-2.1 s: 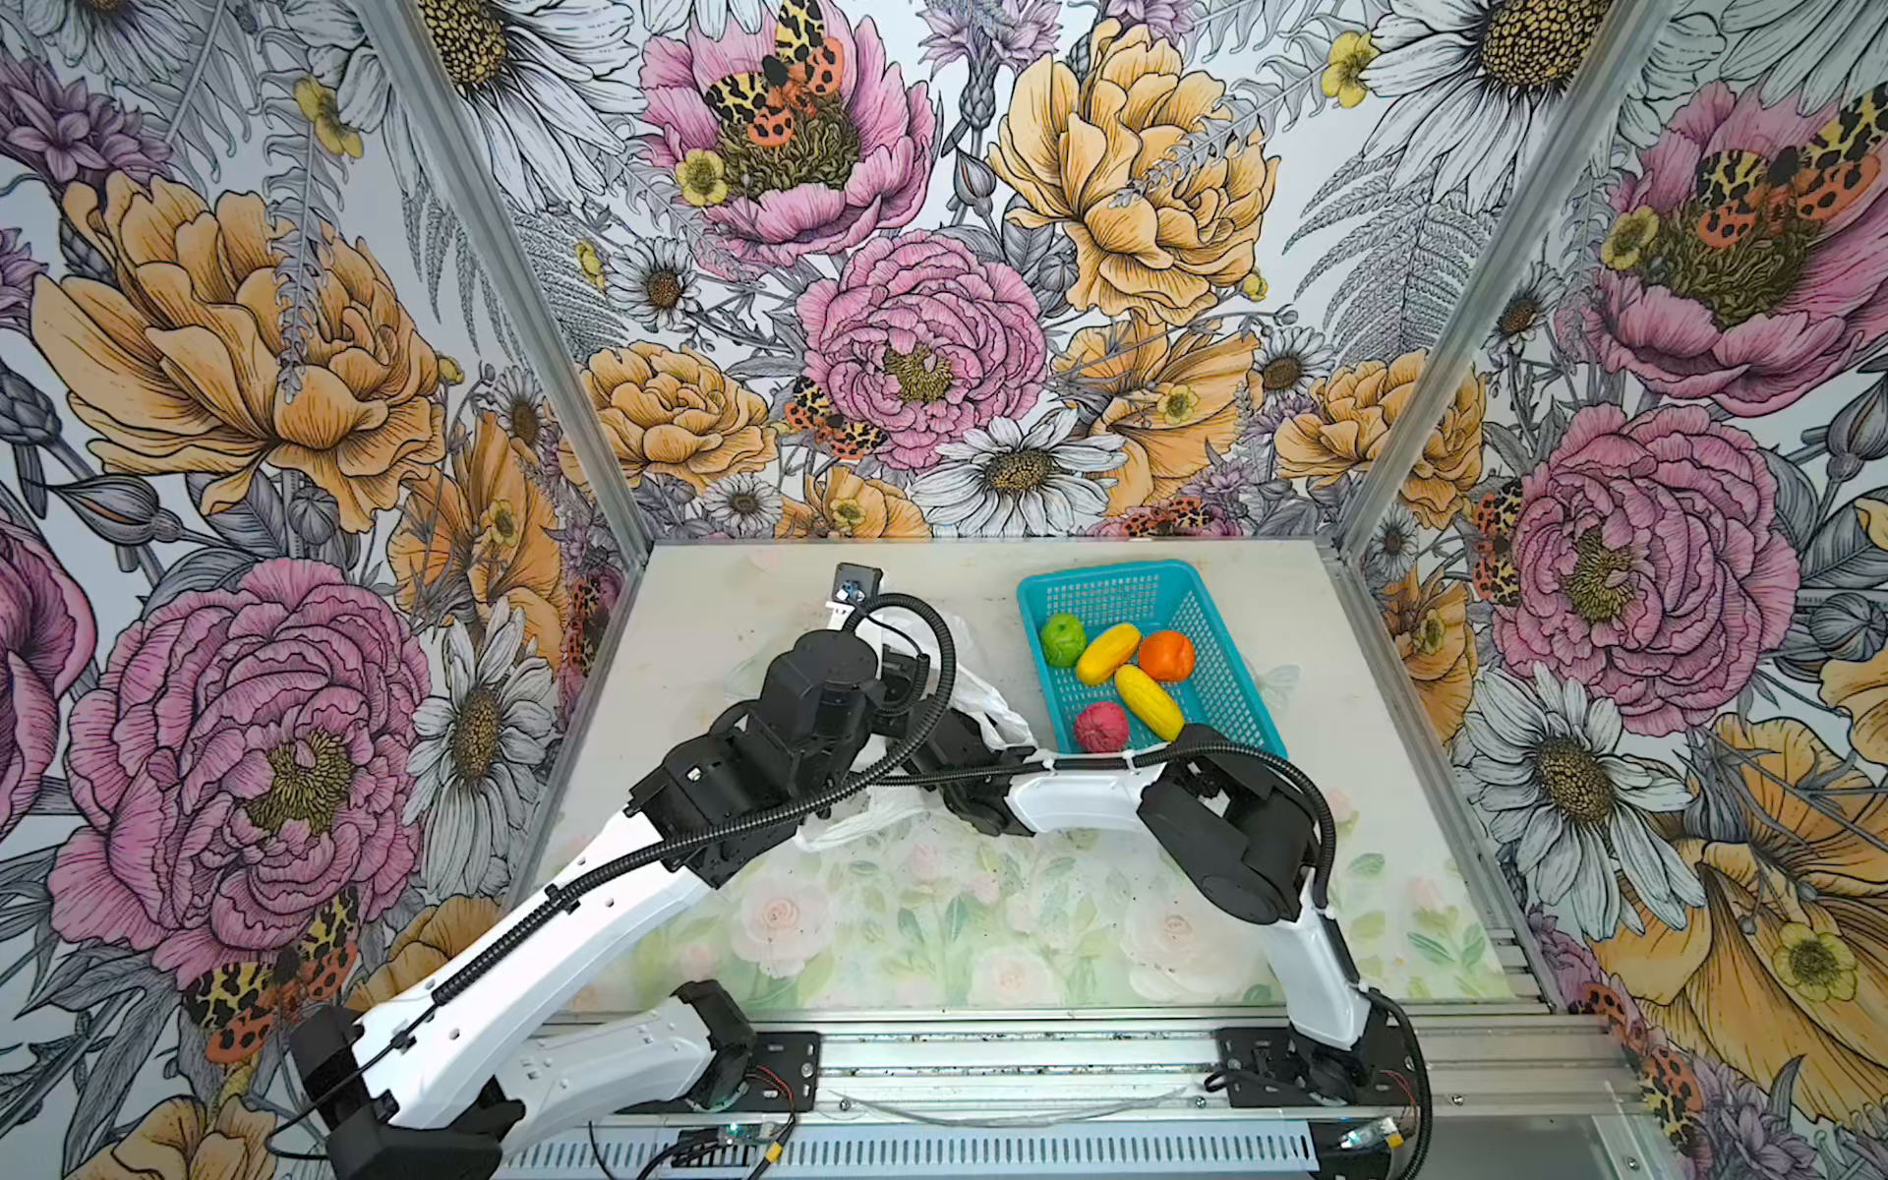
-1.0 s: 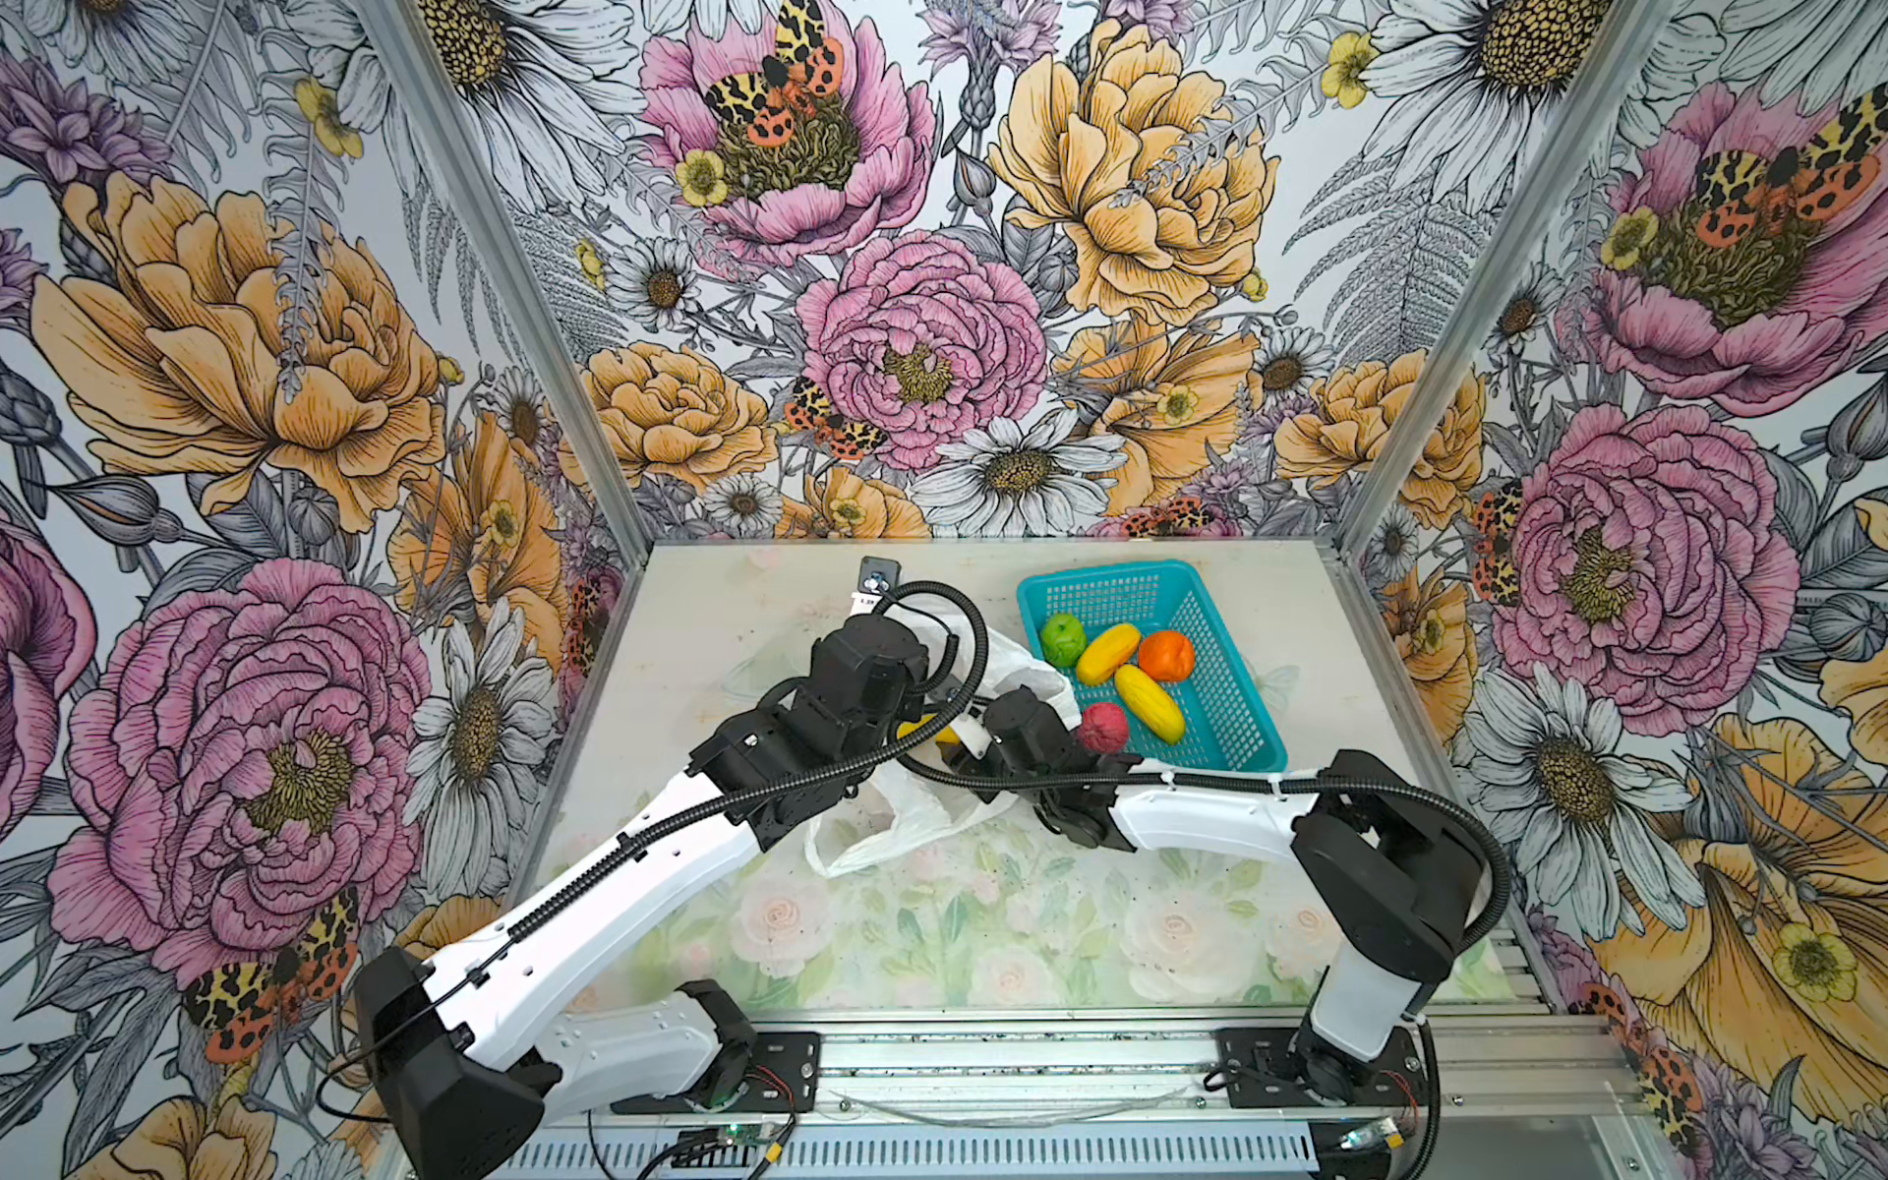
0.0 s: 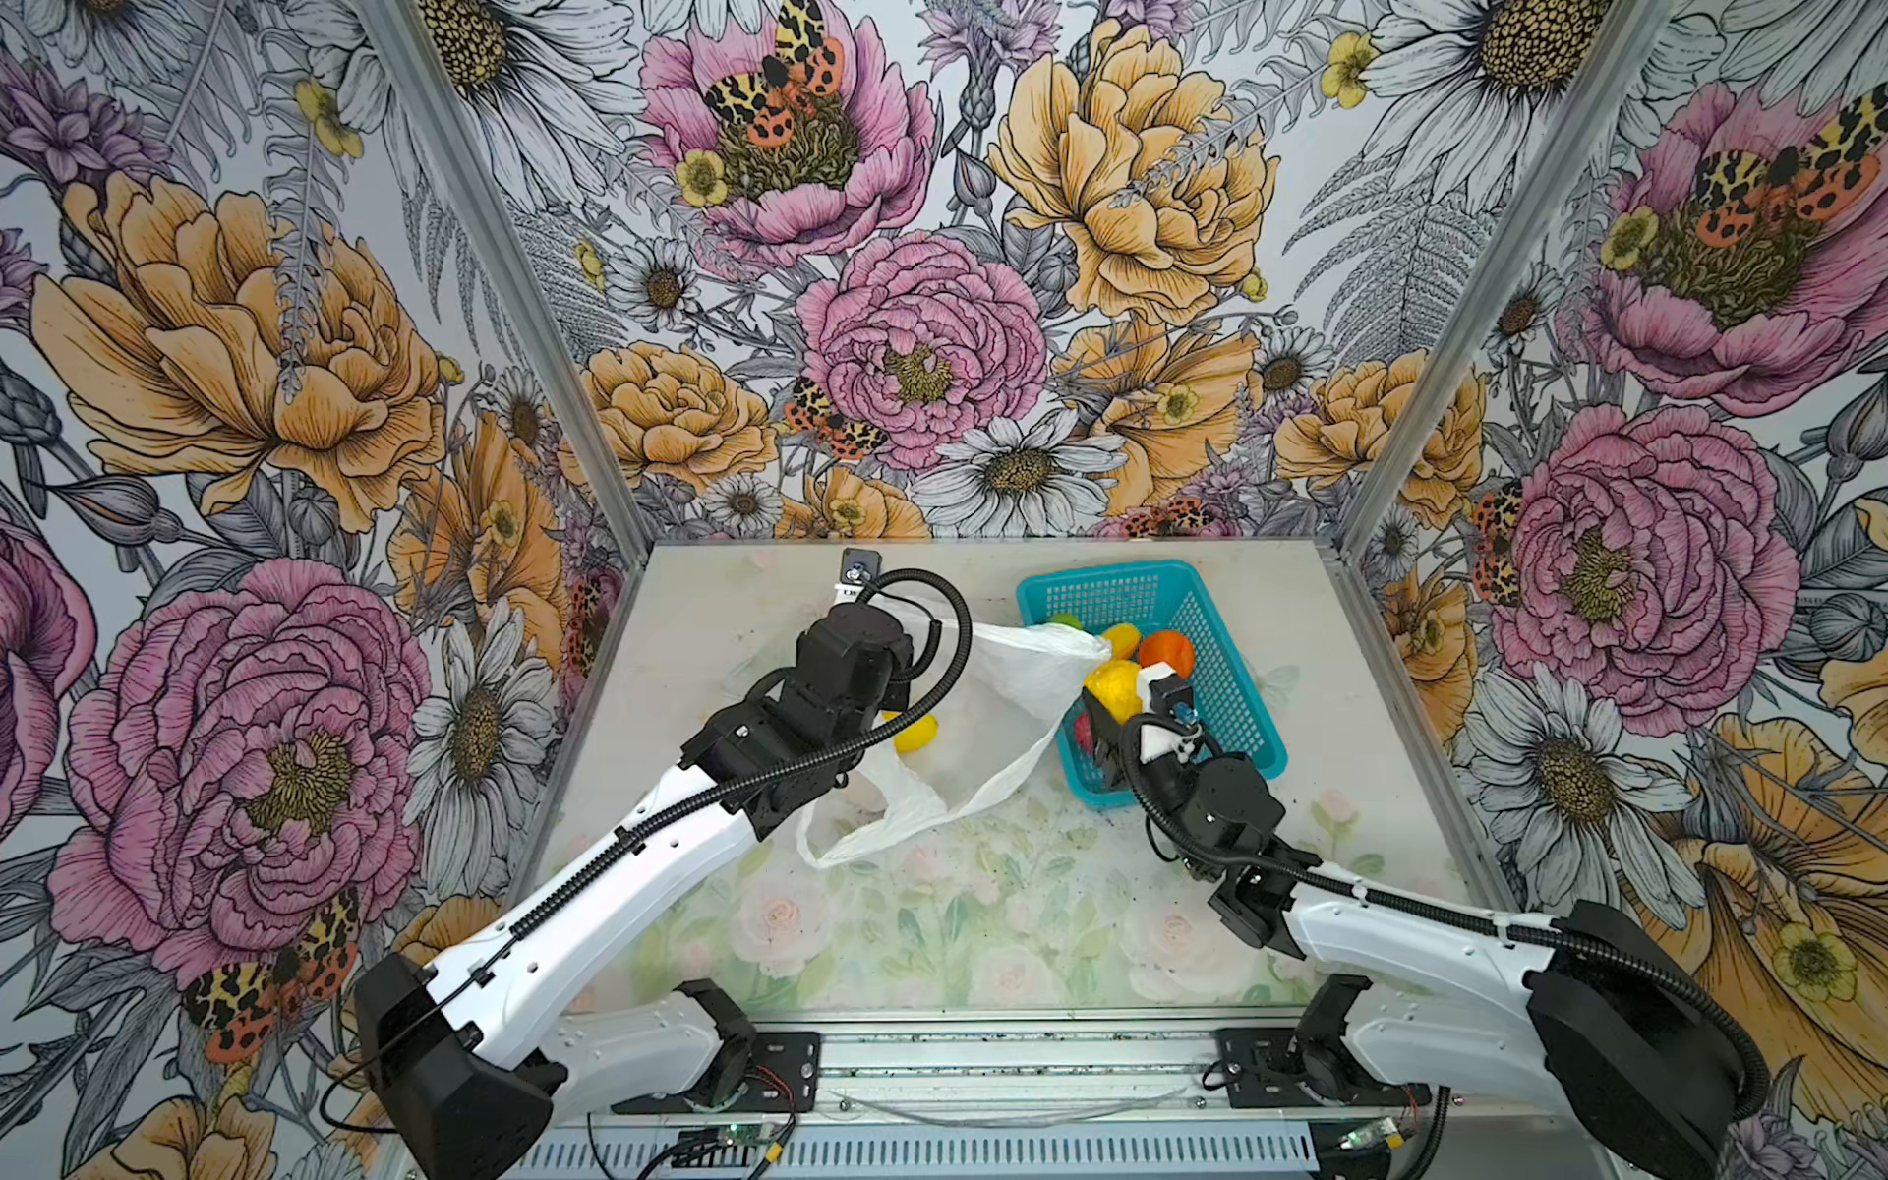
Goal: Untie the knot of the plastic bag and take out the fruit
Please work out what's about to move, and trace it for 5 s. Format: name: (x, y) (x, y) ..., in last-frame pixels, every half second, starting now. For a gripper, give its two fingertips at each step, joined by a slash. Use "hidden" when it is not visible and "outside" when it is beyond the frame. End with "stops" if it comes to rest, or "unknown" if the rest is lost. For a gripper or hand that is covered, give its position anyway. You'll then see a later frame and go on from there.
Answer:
white plastic bag: (944, 732) (935, 746) (935, 748) (935, 749) (935, 749) (935, 748) (935, 742) (933, 737) (920, 736) (907, 735) (897, 733)
round yellow lemon: (1115, 687) (1204, 658) (1187, 667) (1177, 673) hidden (1183, 699) stops
robot's right gripper: (1087, 690)/(1132, 675) (1177, 652)/(1218, 662) (1161, 670)/(1196, 683) (1159, 664)/(1207, 684) (1154, 650)/(1202, 661) (1029, 743)/(1057, 714) (921, 820)/(928, 801) (907, 793)/(915, 774) (952, 739)/(961, 727) (859, 828)/(887, 762) (865, 767)/(914, 711)

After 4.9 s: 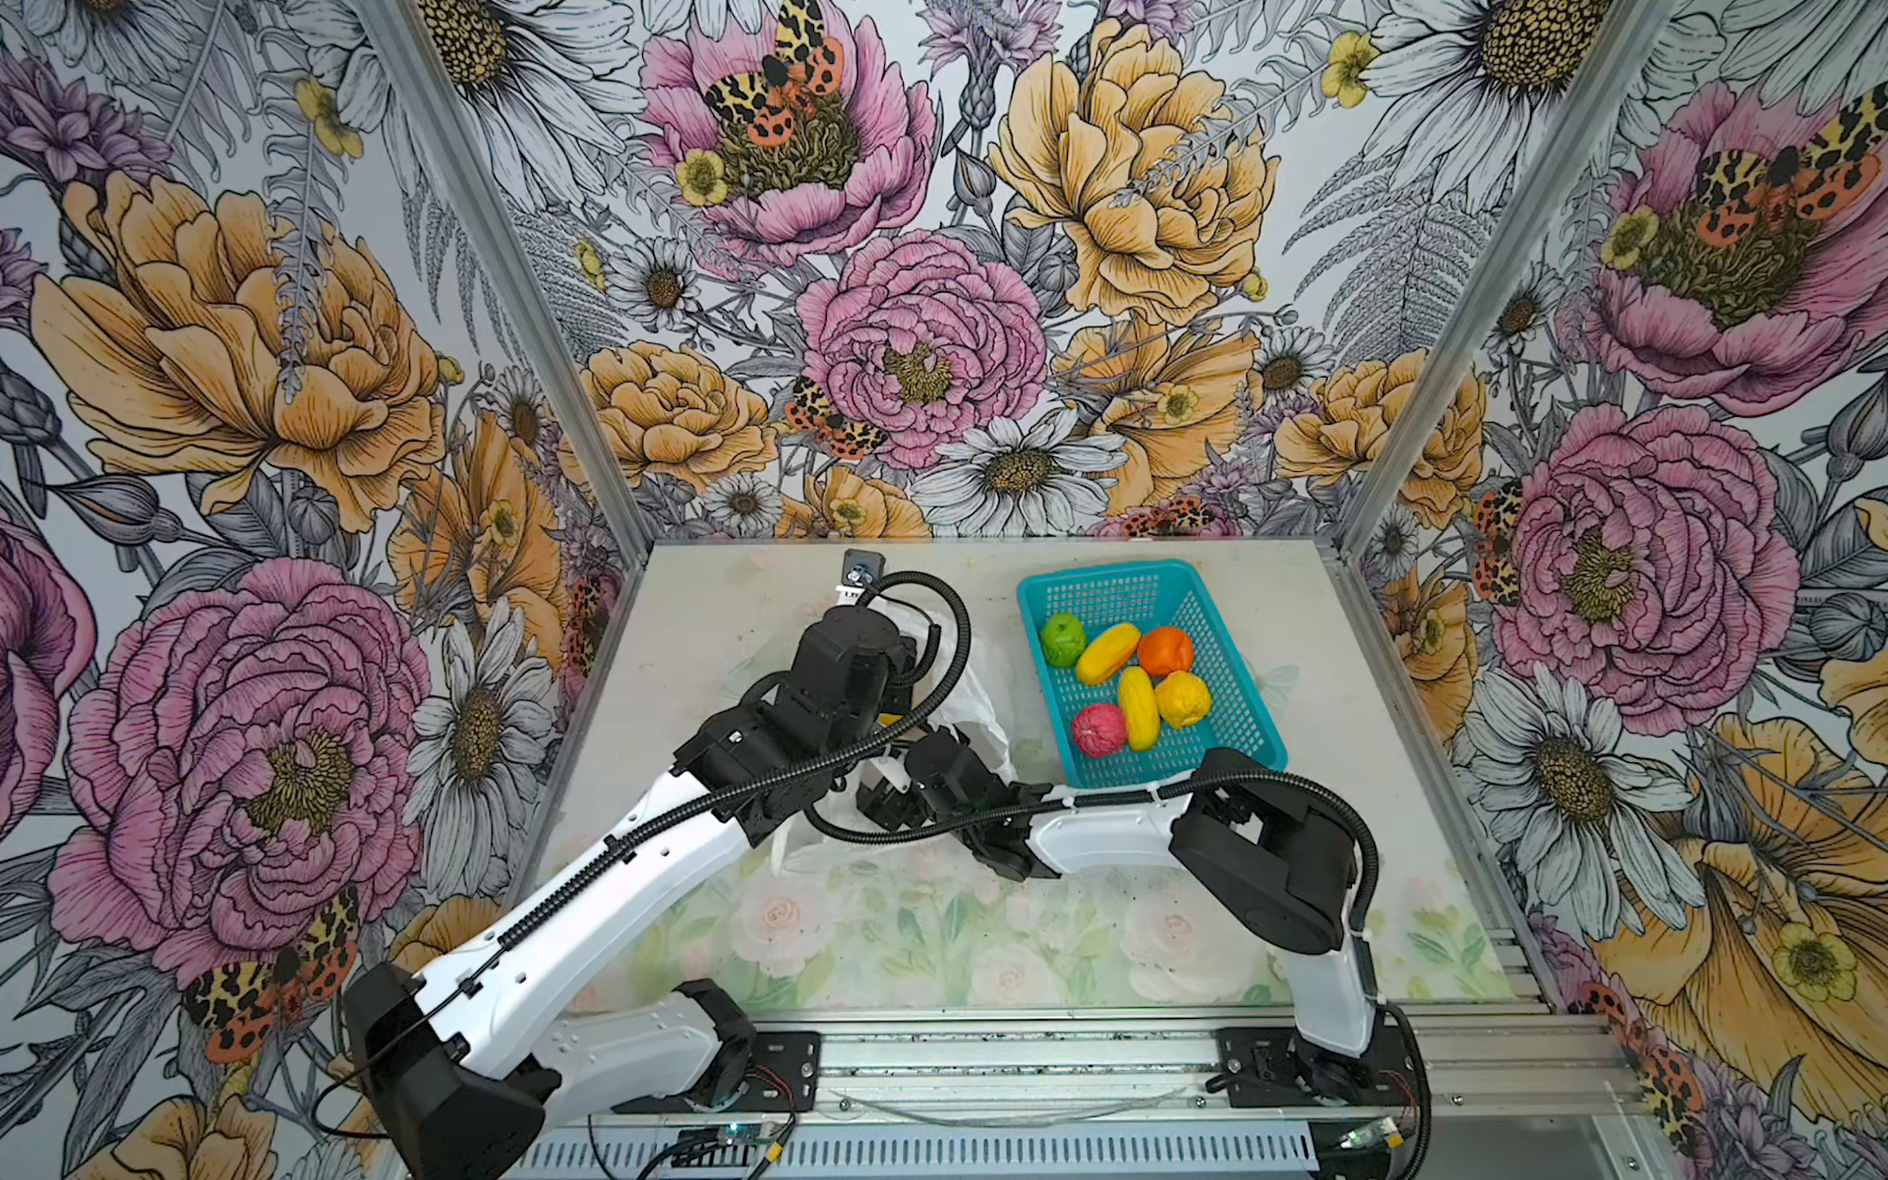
yellow pear: hidden hidden hidden hidden hidden (926, 776) (1059, 730) (1207, 705) (1192, 723) hidden hidden
robot's left gripper: (880, 629)/(881, 629) (885, 631)/(887, 631) (899, 637)/(900, 637) (931, 651)/(932, 652) (913, 642)/(914, 642) (888, 632)/(889, 632) (885, 621)/(886, 621) stops
robot's right gripper: (860, 778)/(908, 718) (850, 776)/(899, 720) (832, 757)/(882, 713) (841, 734)/(882, 705) (876, 748)/(910, 720) (885, 763)/(916, 725) (1011, 761)/(1049, 720) (1182, 697)/(1226, 705) (1162, 694)/(1203, 703) (1165, 676)/(1207, 685) (1167, 705)/(1210, 713)

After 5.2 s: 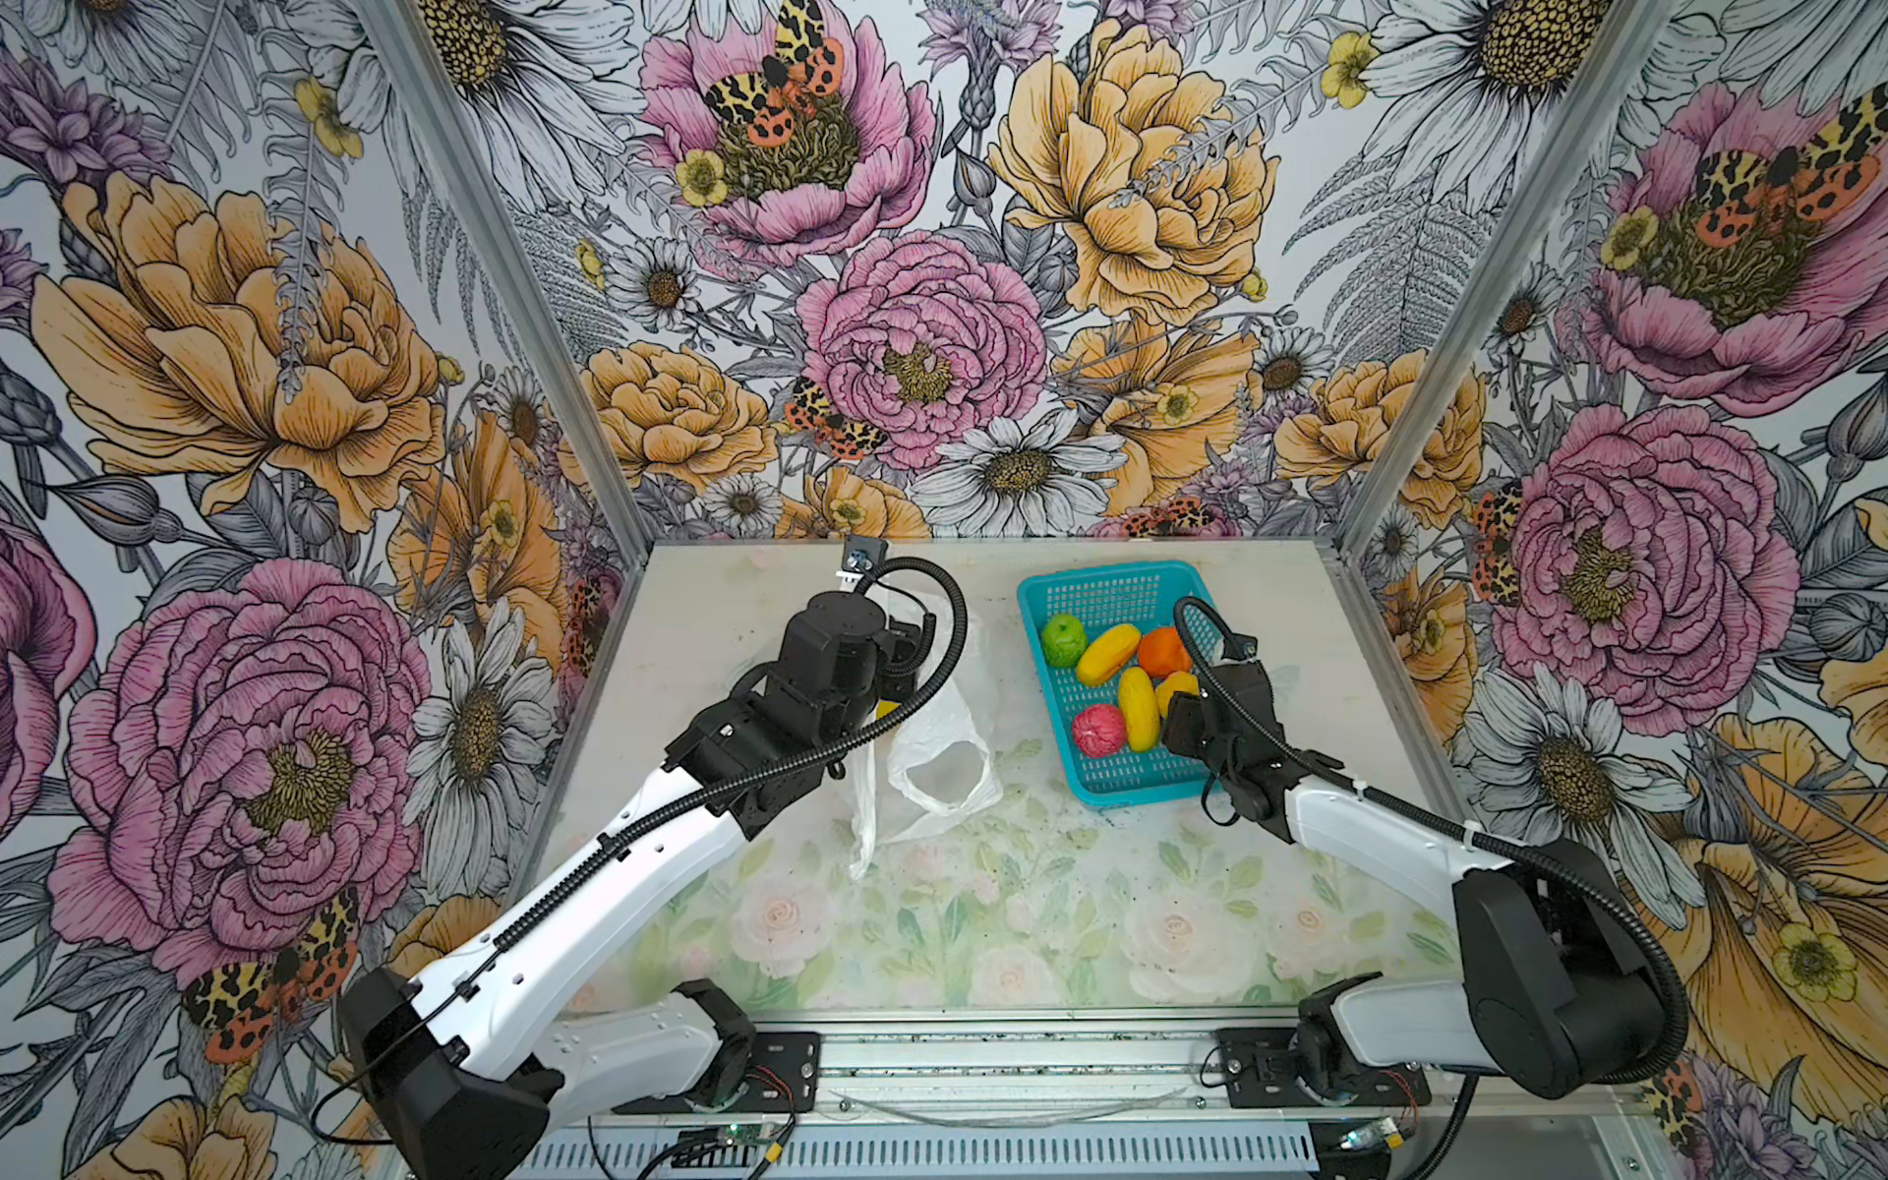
white plastic bag: (915, 737) (915, 737) (915, 737) (915, 737) (909, 732) (912, 732) (909, 704) (907, 688) (915, 690) (936, 697) (919, 704)
long bright yellow mango: (879, 705) (879, 705) (879, 705) (879, 705) (879, 705) (894, 711) hidden hidden hidden (894, 723) (935, 742)
robot's left gripper: (891, 613)/(892, 614) (889, 613)/(890, 613) (889, 613)/(890, 613) (889, 613)/(890, 614) (890, 614)/(891, 615) (886, 613)/(888, 613) (927, 632)/(928, 632) (927, 632)/(928, 633) (925, 635)/(926, 635) (906, 624)/(907, 625) (855, 606)/(857, 606)
robot's right gripper: (1174, 703)/(1220, 713) (1172, 694)/(1241, 712) (1055, 727)/(1087, 704) (901, 871)/(909, 844) (890, 803)/(895, 792) (930, 780)/(936, 769) (878, 762)/(913, 706) (899, 732)/(938, 683) (925, 715)/(939, 699) (919, 747)/(931, 731) (932, 777)/(944, 758)

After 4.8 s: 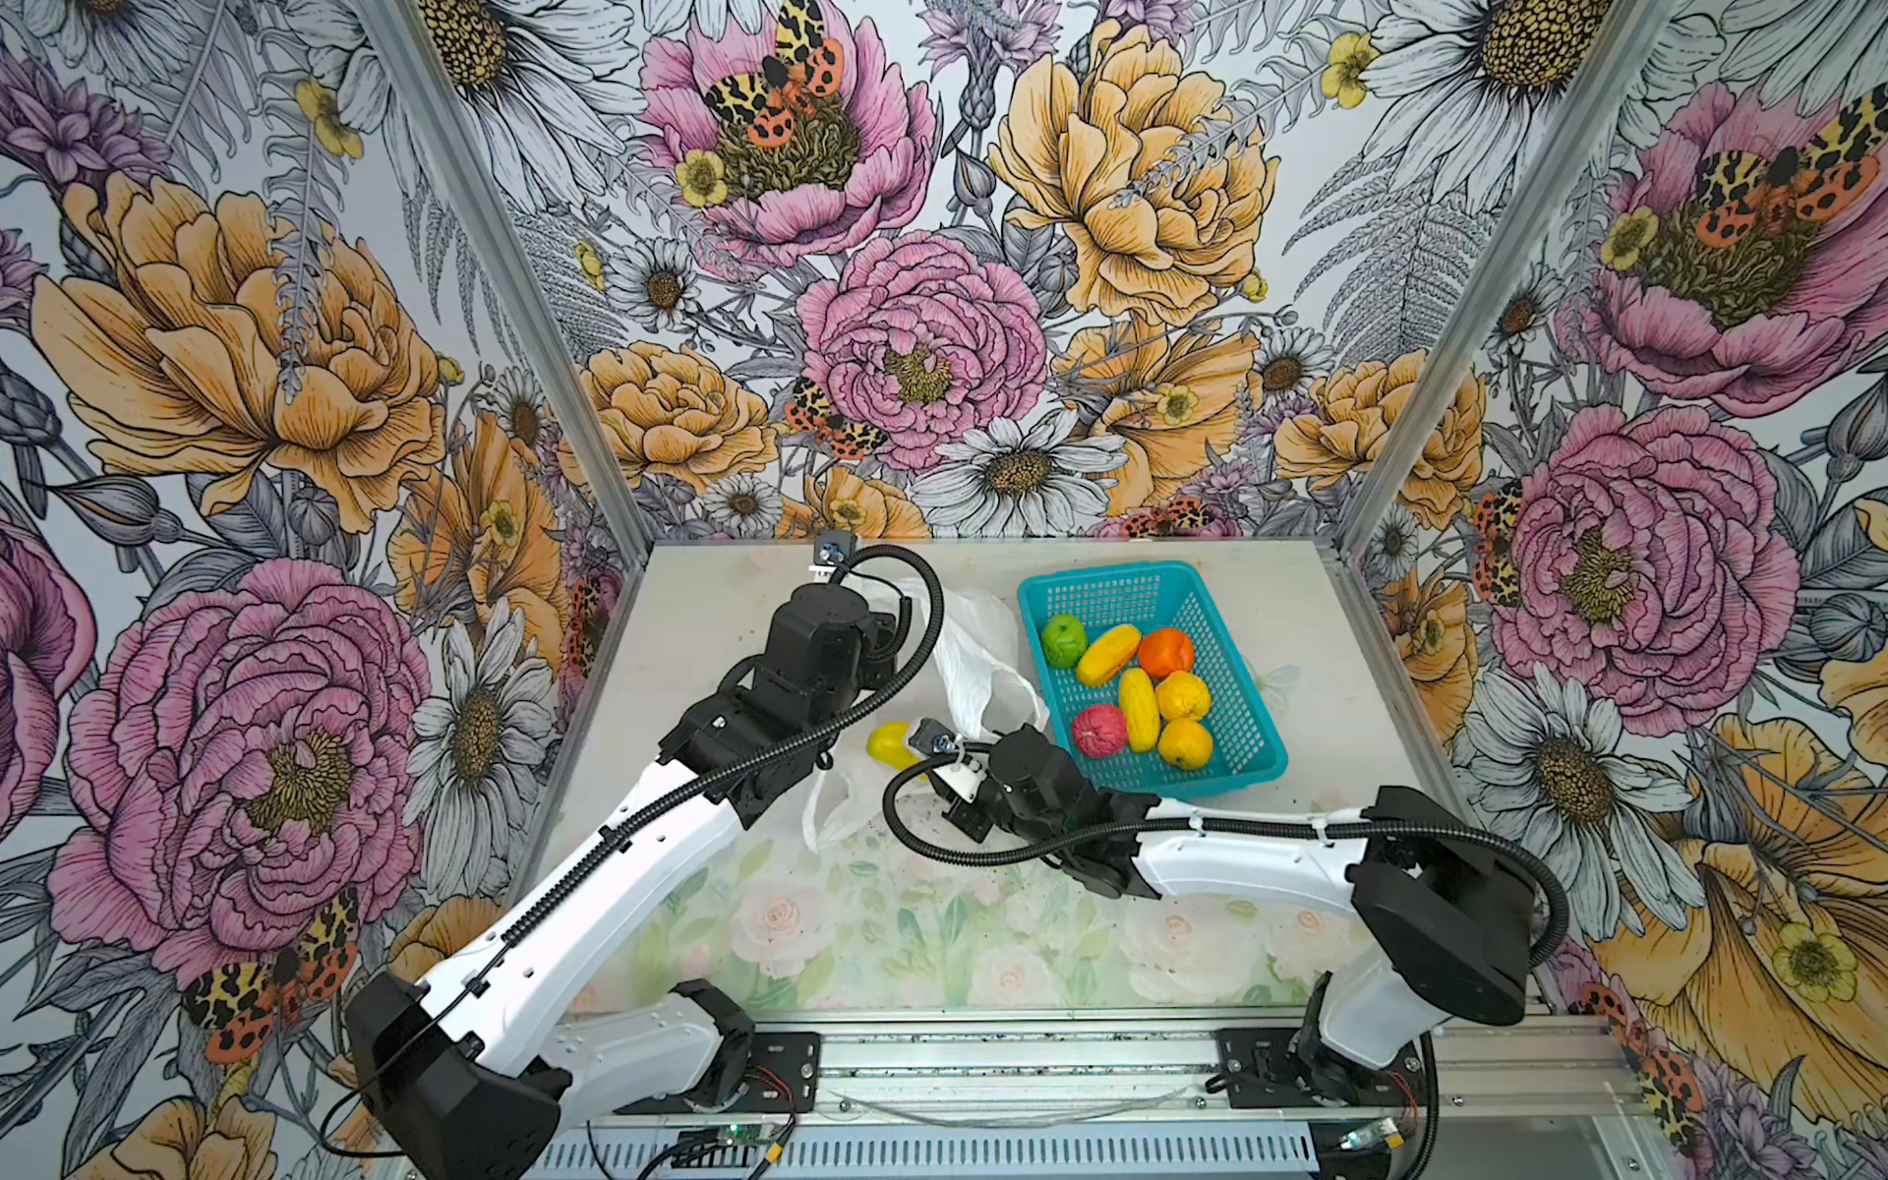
white plastic bag: (923, 702) (912, 708) (867, 693) (885, 678) (885, 676) (889, 667) (912, 640) stops
long bright yellow mango: (900, 746) (988, 735) (1165, 667) (1167, 701) (1140, 731) (1123, 748) stops
robot's left gripper: (864, 608)/(865, 608) (833, 602)/(834, 602) (778, 603)/(779, 602) (819, 609)/(820, 608) (824, 604)/(825, 604) (832, 601)/(833, 601) (881, 535)/(882, 535) (843, 564)/(919, 551) (746, 602)/(830, 580) (598, 761)/(662, 708) (692, 694)/(764, 673)
robot's right gripper: (921, 767)/(933, 749) (989, 751)/(1002, 734) (1148, 689)/(1166, 687) (1153, 723)/(1170, 724) (1133, 719)/(1164, 722) (1140, 713)/(1180, 717) (1146, 682)/(1199, 687) (1167, 654)/(1240, 665) (1360, 622)/(1431, 681) (1357, 715)/(1433, 769) (1305, 693)/(1380, 729)

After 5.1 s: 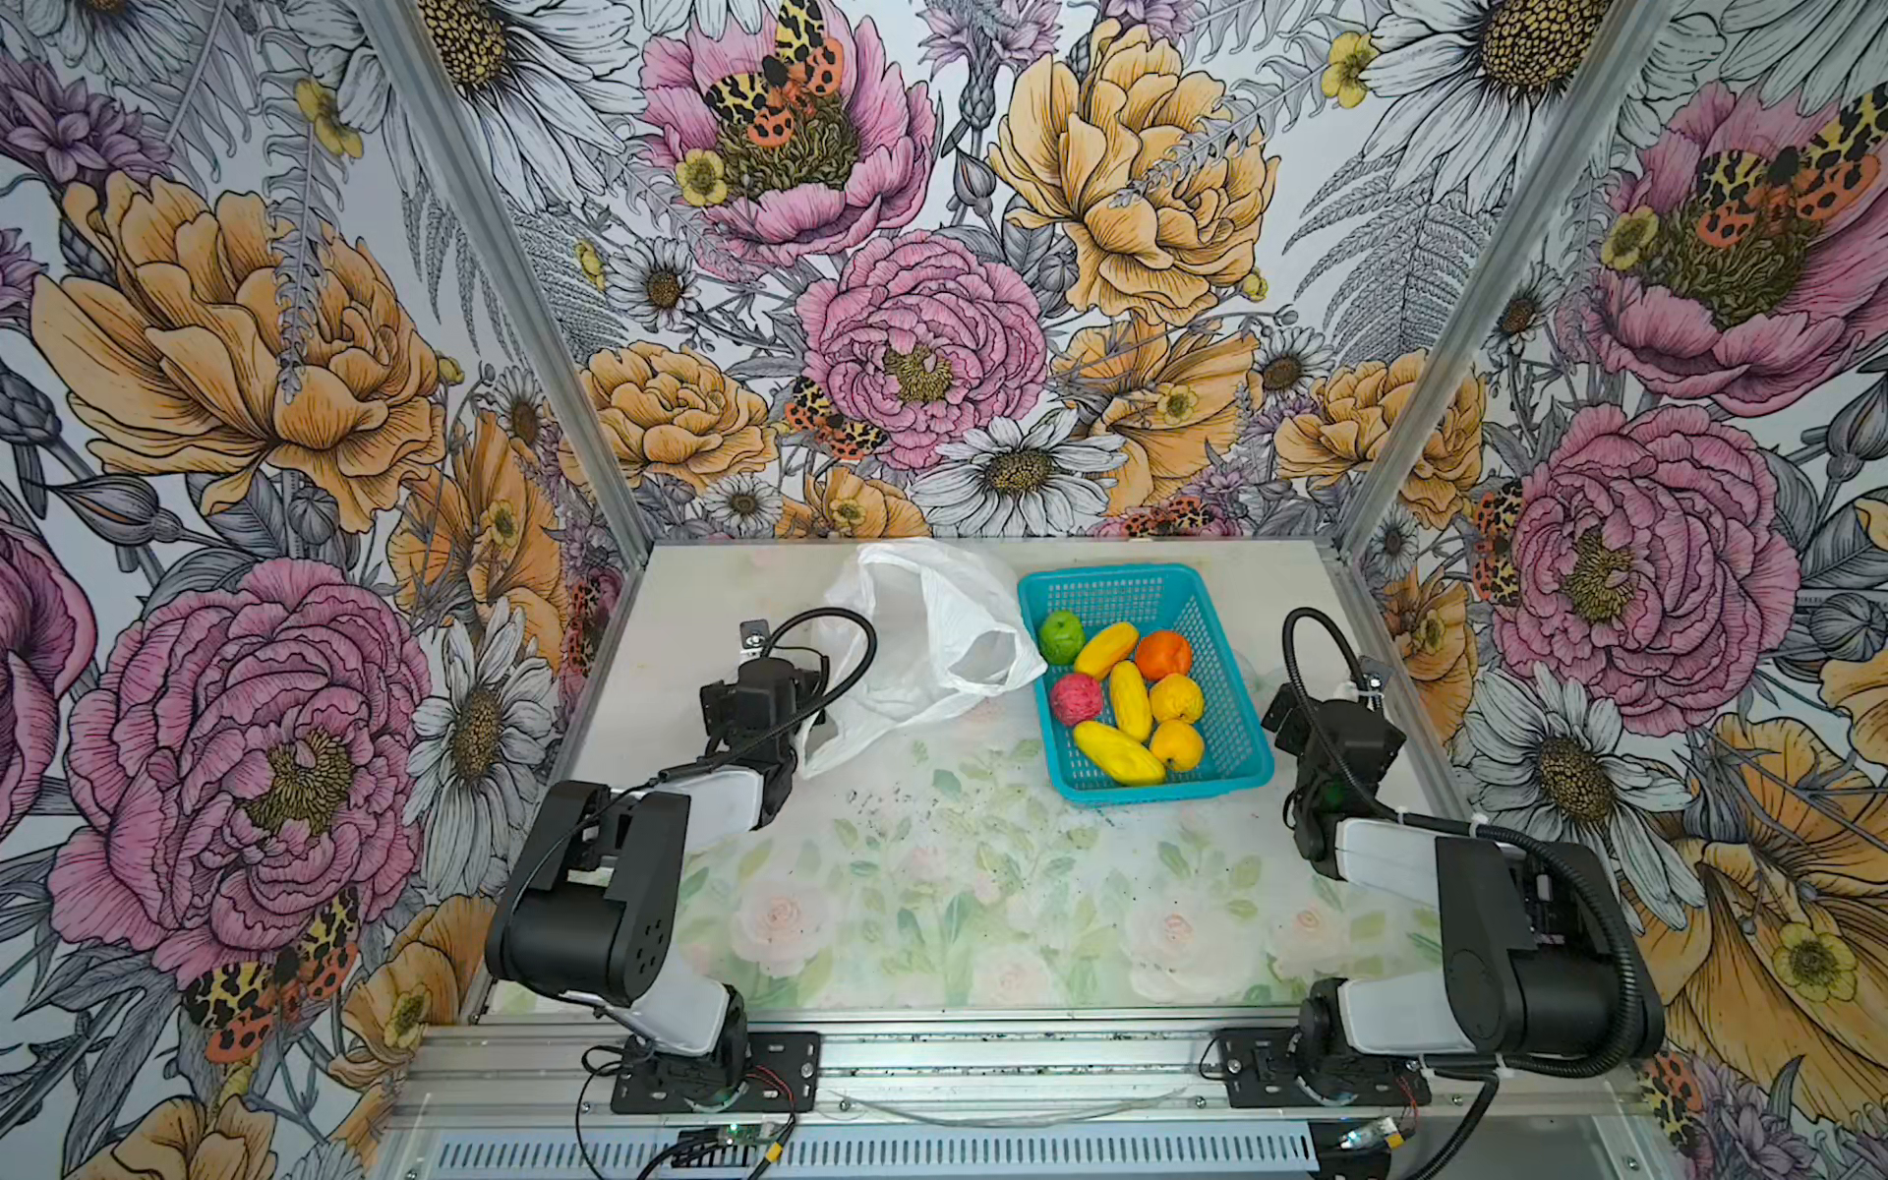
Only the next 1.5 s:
robot's right gripper: (1294, 684)/(1369, 716) (1249, 680)/(1325, 695) stops

